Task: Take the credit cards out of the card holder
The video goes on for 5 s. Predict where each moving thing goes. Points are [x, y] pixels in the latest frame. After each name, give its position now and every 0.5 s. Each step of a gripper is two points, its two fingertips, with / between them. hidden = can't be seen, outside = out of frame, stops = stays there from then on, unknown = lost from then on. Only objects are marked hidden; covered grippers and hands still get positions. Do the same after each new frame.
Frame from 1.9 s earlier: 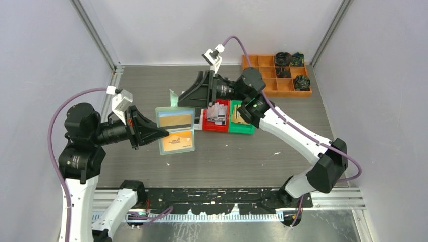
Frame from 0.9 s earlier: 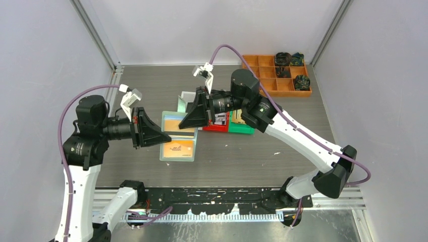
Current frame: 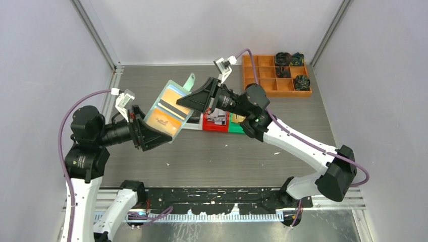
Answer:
pale green card holder: [169, 111] [171, 109] [170, 117] [163, 120] [165, 133] [168, 131] [170, 135] [169, 135] [171, 136] [170, 136] [170, 139]
orange credit card: [163, 122] [165, 117] hidden [152, 119] [157, 131] [159, 129] [160, 132] [159, 131] [161, 132] [161, 132] [160, 137]
robot's left gripper: [169, 128]/[172, 135] [168, 124]/[169, 125] [165, 125]/[166, 126] [147, 123]/[148, 125] [139, 132]/[140, 134] [145, 132]/[146, 134] [145, 130]/[151, 142] [155, 135]/[158, 141] [161, 138]/[163, 142] [161, 135]/[162, 137] [161, 132]/[162, 134]
robot's right gripper: [177, 100]/[177, 100] [180, 103]/[180, 101] [180, 118]/[182, 111] [168, 121]/[178, 108] [166, 123]/[176, 111] [161, 131]/[169, 120] [164, 130]/[165, 129] [168, 131]/[168, 130] [170, 133]/[171, 132] [170, 133]/[171, 132] [174, 136]/[175, 135]

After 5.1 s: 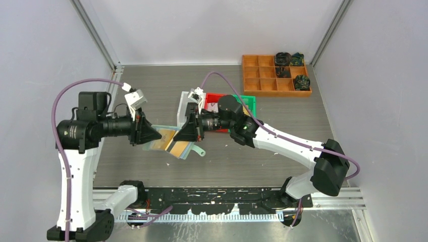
pale green card holder: [170, 141] [172, 136] [169, 129] [164, 121] [171, 114] [170, 110] [170, 108] [171, 107] [171, 108] [171, 108] [168, 105]
orange credit card: [159, 139] [162, 133] [160, 128] [157, 120] [164, 112] [164, 108] [163, 106] [165, 104] stops
robot's left gripper: [160, 133]/[162, 135] [160, 133]/[162, 136] [158, 127]/[160, 128] [158, 121]/[160, 121] [165, 113]/[167, 113] [165, 110]/[166, 109] [165, 108]/[167, 107] [166, 104]/[167, 104] [165, 105]/[165, 104] stops
robot's right gripper: [174, 137]/[175, 136] [173, 133]/[173, 132] [174, 122]/[178, 117] [183, 101]/[186, 98] [172, 110]/[173, 112] [172, 114]/[173, 116] [168, 112]/[169, 114] [168, 111]/[168, 111] [170, 111]/[170, 111] stops

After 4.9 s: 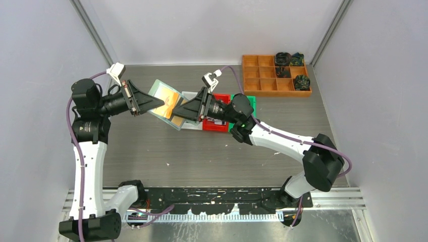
pale green card holder: [168, 105] [168, 104] [168, 103] [167, 100] [166, 103] [166, 106] [166, 106] [167, 106] [165, 96] [164, 88] [162, 87]
orange credit card: [166, 103] [166, 102] [176, 105] [215, 103] [236, 110] [242, 115] stops
robot's left gripper: [163, 102]/[164, 101] [163, 101]/[163, 101] [163, 101]/[163, 100] [160, 97]/[160, 96] [160, 102]/[161, 101] [160, 103]/[161, 103] [160, 103]/[160, 103] [160, 103]/[160, 103] [159, 96]/[159, 96] [156, 86]/[156, 85] [155, 85]/[155, 84]
robot's right gripper: [173, 109]/[172, 111] [169, 105]/[169, 106] [180, 109]/[180, 109] [218, 104]/[218, 104] [244, 112]/[245, 112] [243, 112]/[243, 112] [239, 115]/[239, 115] [239, 115]/[244, 116] [224, 96]/[238, 101] [190, 100]/[195, 108] [174, 97]/[175, 101]

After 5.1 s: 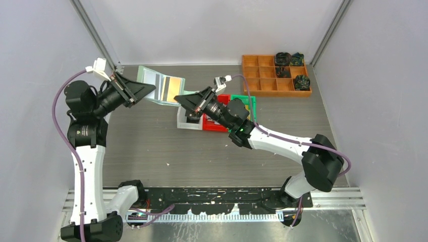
pale green card holder: [162, 87] [170, 111] [167, 129] [164, 144] [164, 139] [167, 129] [170, 120] [172, 121] [177, 124] [186, 137] [183, 136]
robot's left gripper: [152, 88]/[155, 86] [144, 104]/[160, 114] [152, 115]/[163, 132] [163, 129]/[167, 140] [167, 131]/[168, 132] [168, 121]/[169, 121] [166, 112]/[167, 112] [166, 112]/[167, 112] [164, 114]/[171, 115] [169, 120]/[172, 122] [171, 125]/[172, 125]
robot's right gripper: [176, 97]/[176, 98] [185, 114]/[186, 114] [186, 132]/[186, 132] [180, 137]/[181, 136] [176, 133]/[179, 128] [173, 113]/[175, 112] [168, 111]/[169, 113] [176, 112]/[176, 113] [178, 110]/[178, 110] [187, 127]/[187, 127] [182, 128]/[182, 127]

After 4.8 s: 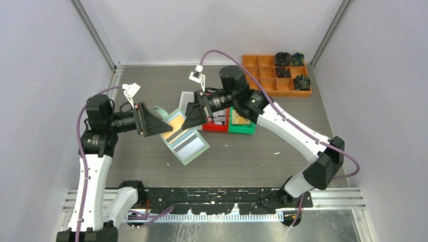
pale green card holder: [183, 136] [180, 132] [175, 126] [173, 120] [170, 113] [170, 110] [170, 107] [171, 108] [172, 109] [173, 111] [175, 112]
robot's left gripper: [171, 125]/[172, 127] [171, 123]/[171, 123] [167, 117]/[168, 117] [163, 109]/[164, 109] [162, 105]/[163, 105] [161, 101]/[162, 101] [162, 100]/[162, 100] [161, 97]/[161, 97] [162, 100]/[163, 100] [164, 104]/[164, 103] [165, 104]/[165, 104]
robot's right gripper: [182, 127]/[183, 127] [180, 124]/[182, 122] [197, 97]/[202, 99] [178, 113]/[180, 118] [172, 112]/[173, 116] [172, 110]/[171, 112] [172, 109]/[171, 111] [172, 105]/[171, 107] [173, 110]/[173, 110] [176, 112]/[176, 112] [181, 111]/[181, 112]

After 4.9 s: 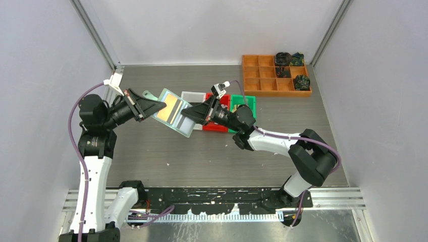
pale green card holder: [175, 112] [173, 110] [169, 104] [168, 104] [169, 109] [171, 111] [172, 111] [170, 109] [168, 106] stops
robot's left gripper: [165, 104]/[165, 104] [164, 102]/[164, 102] [161, 98]/[161, 98] [158, 96]/[159, 95] [162, 100]/[162, 99] [162, 101]/[163, 101] [162, 102]/[163, 101] [163, 101]/[163, 101] [160, 98]/[161, 97] [156, 95]/[157, 95] [156, 96]/[157, 96]
robot's right gripper: [181, 111]/[181, 111] [177, 107]/[175, 109] [173, 102]/[171, 104] [168, 101]/[168, 101] [171, 107]/[171, 107] [174, 110]/[174, 110] [177, 113]/[177, 113] [175, 109]/[174, 112] [171, 105]/[169, 108] [168, 103]/[167, 104] [168, 103]/[166, 105]

